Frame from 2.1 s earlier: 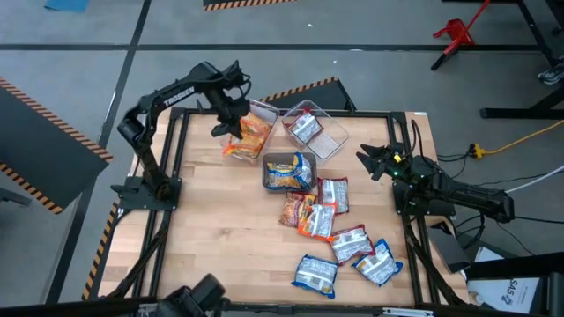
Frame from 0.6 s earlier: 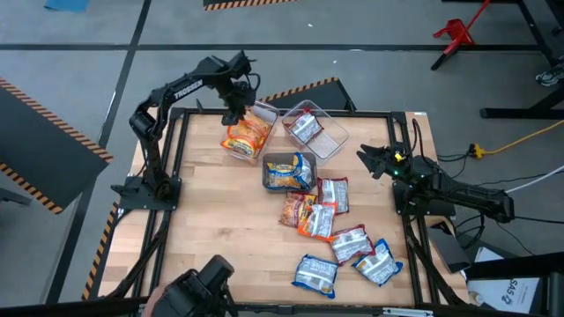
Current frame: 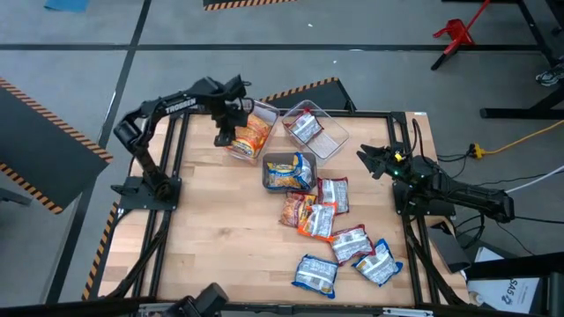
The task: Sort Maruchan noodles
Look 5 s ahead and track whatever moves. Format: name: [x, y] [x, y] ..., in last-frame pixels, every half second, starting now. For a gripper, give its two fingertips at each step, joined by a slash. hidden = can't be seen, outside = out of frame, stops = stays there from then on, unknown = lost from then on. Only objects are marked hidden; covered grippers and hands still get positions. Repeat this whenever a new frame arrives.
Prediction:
orange noodle packet: [317, 220] [317, 220] [317, 220] [317, 220] [317, 220] [317, 220] [317, 220] [317, 221] [321, 208] [327, 185] [314, 163]
robot's left gripper: [235, 140]/[235, 141] [241, 144]/[241, 144] [269, 135]/[269, 138] [318, 170]/[315, 181] [327, 198]/[322, 212] [327, 204]/[324, 220] [318, 204]/[321, 219] [315, 214]/[317, 225] [326, 222]/[326, 223] [328, 196]/[328, 196] [292, 118]/[292, 118]
robot's right gripper: [357, 152]/[361, 146] [357, 152]/[361, 146] [356, 154]/[359, 148] [352, 168]/[353, 160] stops

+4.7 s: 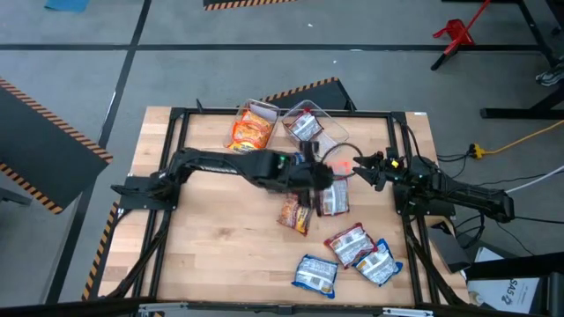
orange noodle packet: [330, 176] [304, 155] [278, 133] [253, 112] [258, 121] [262, 124] stops
robot's left gripper: [324, 169]/[324, 169] [275, 99]/[275, 99] [254, 92]/[254, 92] [254, 106]/[254, 106] [262, 111]/[262, 114] [264, 118]/[265, 126] [263, 116]/[267, 123] [256, 131]/[261, 136] [253, 124]/[256, 130] [264, 122]/[266, 125] [265, 118]/[265, 118]
robot's right gripper: [352, 168]/[353, 159] [353, 165]/[354, 157] [355, 157]/[358, 150] stops

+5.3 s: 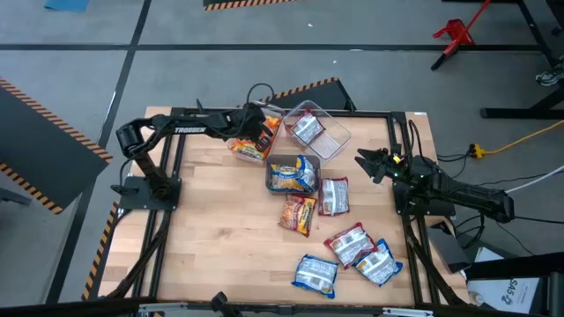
red and yellow noodle packet: [298, 214] [298, 214] [298, 214] [298, 214] [298, 214] [298, 214] [298, 214] [299, 214] [304, 216] [308, 217] [313, 219]
robot's left gripper: [261, 131]/[261, 131] [271, 108]/[272, 109] [287, 124]/[288, 130] [279, 189]/[282, 196] [283, 207]/[286, 212] [283, 198]/[288, 203] [285, 211]/[290, 214] [281, 216]/[291, 221] [280, 202]/[290, 207] [291, 214]/[301, 217] [305, 220]/[309, 221]
robot's right gripper: [355, 157]/[357, 151] [354, 159]/[357, 152] [345, 175]/[350, 167] [345, 185]/[351, 175] stops

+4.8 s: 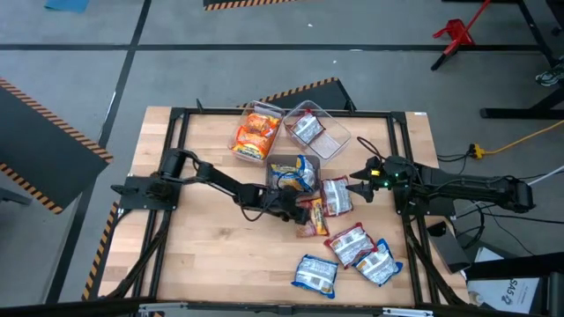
red and yellow noodle packet: [310, 217] [316, 220] [324, 223] [328, 176] [323, 142] [318, 109] [323, 127] [323, 137] stops
robot's left gripper: [300, 218]/[308, 220] [311, 221]/[313, 222] [317, 222]/[317, 222] [319, 178]/[320, 178] [303, 117]/[303, 117] [312, 108]/[312, 108] [318, 130]/[318, 130] [319, 137]/[319, 138] [319, 138]/[319, 140] [314, 126]/[316, 131] [314, 128]/[315, 133]
robot's right gripper: [345, 187]/[350, 177] [345, 187]/[350, 177] [345, 187]/[350, 177] [345, 187]/[350, 177] [345, 183]/[351, 173] [346, 177]/[353, 168] stops

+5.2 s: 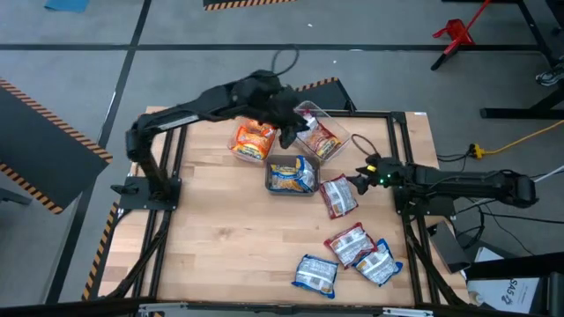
red noodle packet with white label: [338, 196] [338, 198] [333, 207] [318, 209] [303, 210] [289, 211] stops
robot's left gripper: [307, 124]/[309, 129] [285, 141]/[286, 147] [260, 145]/[260, 152] [257, 150]/[256, 158] [253, 166]/[252, 174] [251, 170]/[250, 179] [247, 167]/[248, 174] [251, 193]/[253, 201] [258, 210]/[262, 218] [255, 207]/[259, 210] [261, 209]/[264, 212]
robot's right gripper: [347, 178]/[356, 171] [344, 183]/[354, 177] [345, 180]/[356, 172] [365, 185]/[366, 184] [334, 211]/[334, 211] [297, 217]/[297, 217] [318, 223]/[321, 219] [297, 217]/[312, 210] [288, 218]/[303, 212] [289, 217]/[297, 213] [286, 219]/[290, 216]

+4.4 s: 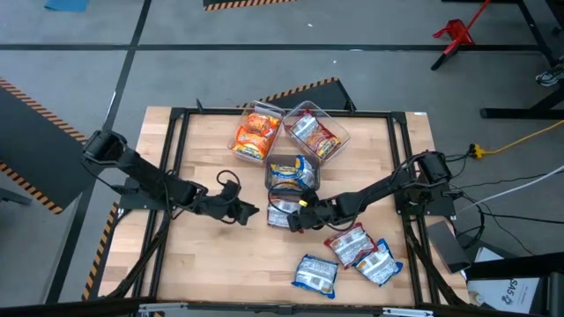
red noodle packet with white label: [286, 214] [286, 212] [286, 210] [288, 205] [295, 189] [301, 177] [302, 173] [299, 172] [296, 171] [293, 169] [292, 167]
robot's left gripper: [255, 207]/[260, 210] [260, 208]/[264, 212] [265, 216]/[267, 219] [271, 210]/[269, 212] [273, 199]/[272, 201] [276, 183]/[274, 186] [277, 174]/[276, 177] [277, 164]/[275, 167] [276, 159]/[273, 161] [287, 159]/[285, 164] [288, 162]/[287, 167]
robot's right gripper: [289, 217]/[299, 213] [287, 218]/[292, 216] [283, 216]/[286, 214] [298, 201]/[300, 199] [308, 182]/[310, 181] [313, 174]/[315, 172] [316, 170]/[317, 168] [314, 169]/[316, 168] [314, 165]/[315, 164] [306, 167]/[307, 165] [305, 163]/[306, 161]

